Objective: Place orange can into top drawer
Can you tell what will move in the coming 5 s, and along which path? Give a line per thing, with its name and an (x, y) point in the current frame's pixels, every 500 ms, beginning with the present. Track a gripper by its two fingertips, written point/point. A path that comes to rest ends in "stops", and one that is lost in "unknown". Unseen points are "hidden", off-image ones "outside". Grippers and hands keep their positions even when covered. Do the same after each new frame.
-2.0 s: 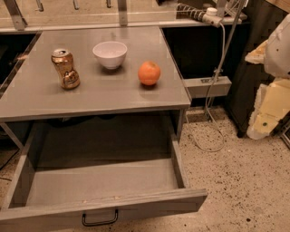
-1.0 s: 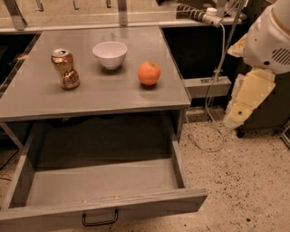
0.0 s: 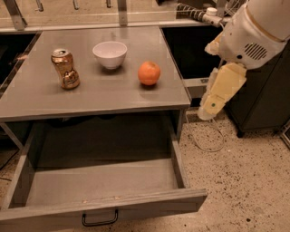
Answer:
robot gripper: (203, 117)/(205, 49) (179, 105)/(186, 45) (169, 97)/(176, 42) (148, 95)/(158, 41) (121, 94)/(132, 41) (117, 97)/(126, 45) (101, 93)/(111, 44) (88, 87)/(99, 41) (83, 87)/(93, 42) (74, 86)/(81, 42) (60, 82)/(62, 39)

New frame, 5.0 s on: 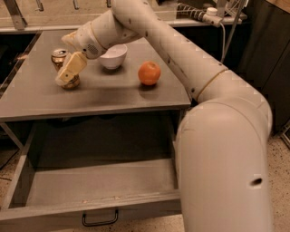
dented orange can: (66, 69) (66, 69) (66, 69) (66, 69) (66, 69) (65, 69) (65, 69) (64, 69) (63, 69) (61, 70) (60, 70)
robot gripper: (60, 82)/(62, 39) (57, 82)/(56, 39) (54, 81)/(51, 38) (51, 81)/(44, 38) (49, 81)/(38, 38) (51, 81)/(40, 38) (57, 82)/(48, 41) (56, 81)/(48, 44) (50, 77)/(45, 51) (50, 75)/(45, 54) (49, 74)/(45, 55)

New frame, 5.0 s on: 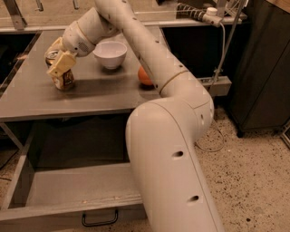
dented orange can: (60, 70) (69, 65) (78, 64) (85, 76) (87, 79) (93, 94) (99, 111) (99, 128) (100, 142) (99, 145) (100, 146)
robot gripper: (49, 74)/(45, 55) (56, 68)/(55, 49) (63, 67)/(65, 45) (70, 79)/(72, 58) (71, 82)/(73, 60) (75, 96)/(80, 74) (79, 112)/(85, 90) (79, 129)/(87, 107) (81, 144)/(88, 122) (80, 147)/(88, 126) (81, 149)/(90, 128)

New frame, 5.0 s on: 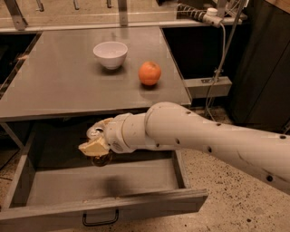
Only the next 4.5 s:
dented orange can: (100, 146) (102, 148) (105, 151) (107, 156) (109, 159) (110, 163) stops
robot gripper: (81, 149)/(90, 128) (83, 150)/(93, 131) (87, 153)/(98, 134) (91, 156)/(102, 139) (92, 160)/(104, 143) (93, 163)/(106, 146) (94, 164)/(107, 148) (94, 164)/(107, 148) (94, 164)/(110, 146) (94, 164)/(113, 144)

